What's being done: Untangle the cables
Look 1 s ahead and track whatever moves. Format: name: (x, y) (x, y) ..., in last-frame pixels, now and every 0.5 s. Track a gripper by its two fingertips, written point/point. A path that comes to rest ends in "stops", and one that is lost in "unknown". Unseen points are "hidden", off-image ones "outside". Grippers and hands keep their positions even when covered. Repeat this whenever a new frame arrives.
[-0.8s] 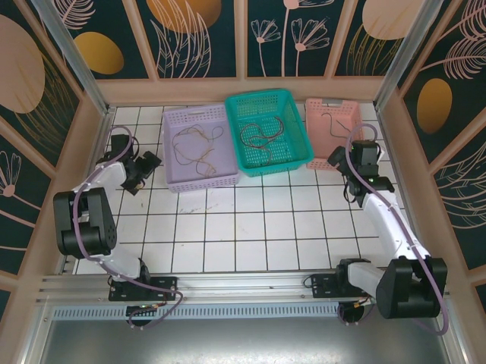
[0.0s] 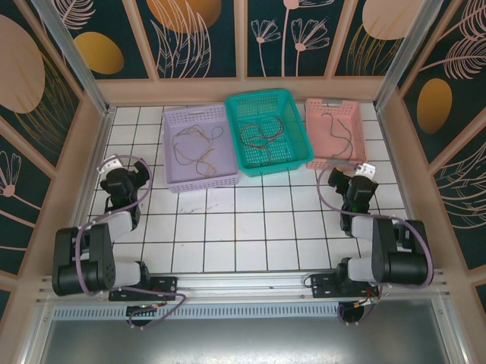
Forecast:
robot's left gripper: (113, 175)/(137, 162) (122, 174)/(147, 166) (125, 170)/(151, 164)
robot's right gripper: (340, 169)/(365, 178) (332, 166)/(357, 172) (334, 162)/(360, 169)

